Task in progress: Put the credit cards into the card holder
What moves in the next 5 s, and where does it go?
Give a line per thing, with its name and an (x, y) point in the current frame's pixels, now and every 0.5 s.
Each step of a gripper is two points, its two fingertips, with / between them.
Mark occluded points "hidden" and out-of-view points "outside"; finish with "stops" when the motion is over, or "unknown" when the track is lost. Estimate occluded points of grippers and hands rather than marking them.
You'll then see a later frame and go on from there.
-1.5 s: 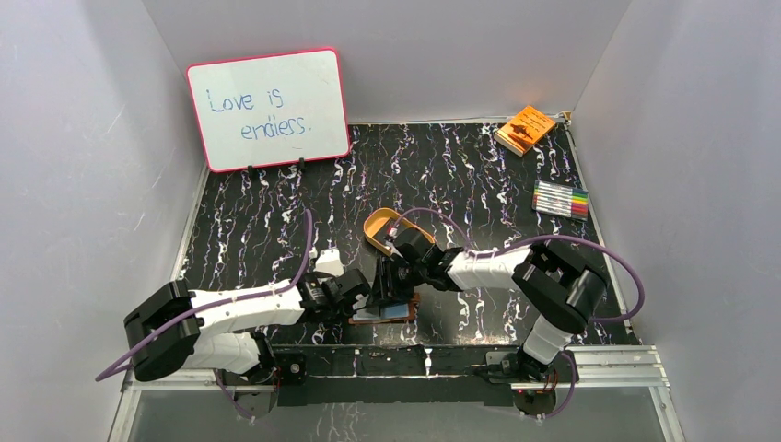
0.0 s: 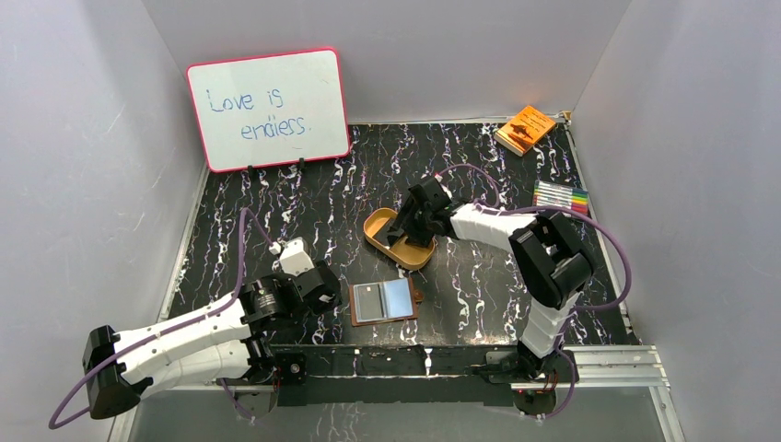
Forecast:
black credit card: (389, 233) (389, 233) (389, 233) (390, 233) (390, 232) (393, 231) (399, 240) (405, 251) stops
robot's left gripper: (317, 299)/(338, 291) (316, 299)/(338, 291) (316, 300)/(338, 291) (316, 300)/(338, 292) (316, 299)/(337, 291) (313, 287)/(334, 278) (327, 262)/(348, 252) (368, 250)/(381, 251) (376, 249)/(389, 251) (383, 250)/(395, 253) (396, 254)/(402, 257)
robot's right gripper: (391, 229)/(407, 240) (394, 234)/(403, 240) (399, 238)/(403, 241) (401, 236)/(401, 236) (404, 229)/(404, 229) (411, 218)/(411, 218) (413, 244)/(413, 244) (417, 245)/(417, 245) stops

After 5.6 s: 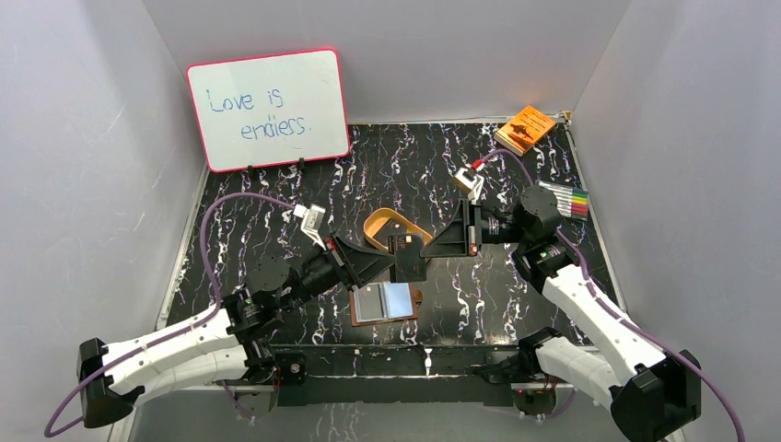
black credit card: (410, 258) (402, 246) (420, 233) (434, 250) (434, 263) (435, 277) (438, 288) (444, 298) stops
second black credit card: (403, 256) (386, 234) (371, 214) (378, 228) (388, 237) (398, 246) (406, 255) (412, 264) (409, 249) stops
robot's left gripper: (396, 254)/(397, 255) (382, 233)/(383, 233) (365, 212)/(366, 211) (387, 214)/(388, 214) (380, 232)/(389, 228) (368, 229)/(392, 221) (390, 293)/(417, 296) (383, 297)/(411, 302) (388, 299)/(401, 301) (378, 299)/(399, 302) (376, 295)/(398, 299)
robot's right gripper: (419, 251)/(419, 251) (411, 240)/(411, 240) (430, 227)/(430, 227) (445, 248)/(445, 248) (446, 250)/(446, 250) (441, 267)/(441, 267) (447, 289)/(447, 289) (451, 294)/(451, 294) stops

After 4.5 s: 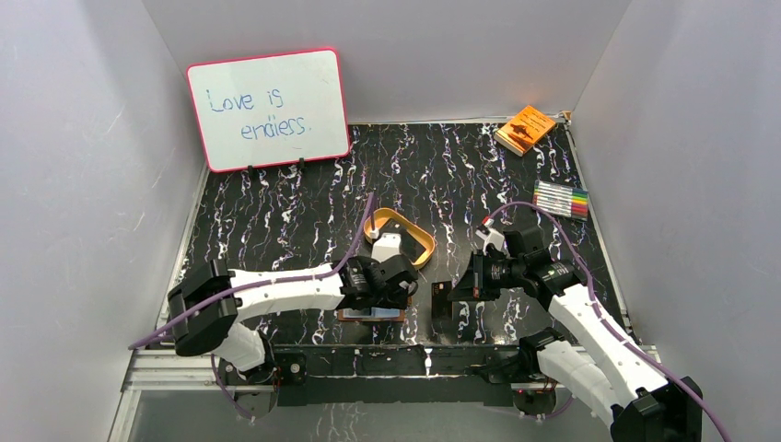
black credit card: (442, 299) (441, 300) (440, 301) (425, 308) (413, 309) (405, 305) (399, 303) (393, 303) (387, 309) (380, 309) (364, 309)
brown card holder with clear sleeves: (372, 300) (371, 301) (371, 302) (371, 302) (365, 303) (359, 305) stops
robot's left gripper: (379, 295)/(402, 298) (373, 301)/(392, 305) (381, 302)/(386, 303) (381, 302)/(382, 302) (372, 304)/(374, 304) (365, 305)/(366, 305) (364, 310)/(366, 309) (366, 309)/(368, 309) (365, 310)/(367, 310) (358, 303)/(380, 302) (341, 296)/(362, 293)
robot's right gripper: (448, 296)/(448, 296) (448, 296)/(448, 296) (447, 296)/(447, 296) (434, 303)/(434, 303) (417, 304)/(417, 304) (411, 301)/(411, 301) (405, 296)/(405, 296) (399, 298)/(399, 298) (387, 305)/(387, 305) (381, 305)/(381, 305) (366, 302)/(366, 302)

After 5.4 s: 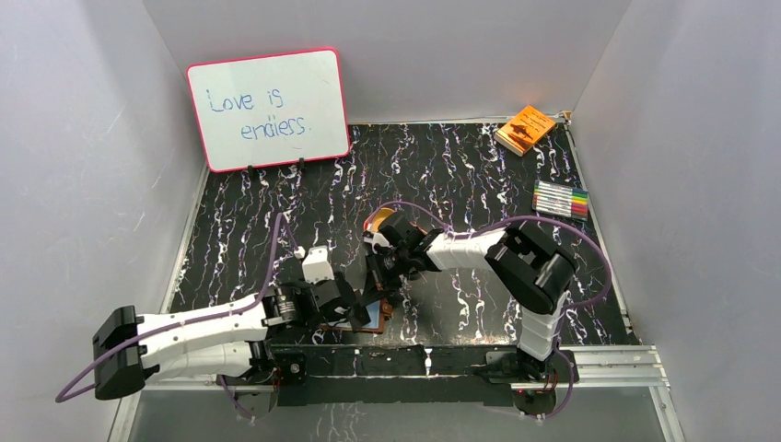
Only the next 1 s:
robot's left gripper: (331, 304)/(349, 301) (326, 309)/(337, 307) (324, 310)/(334, 307)

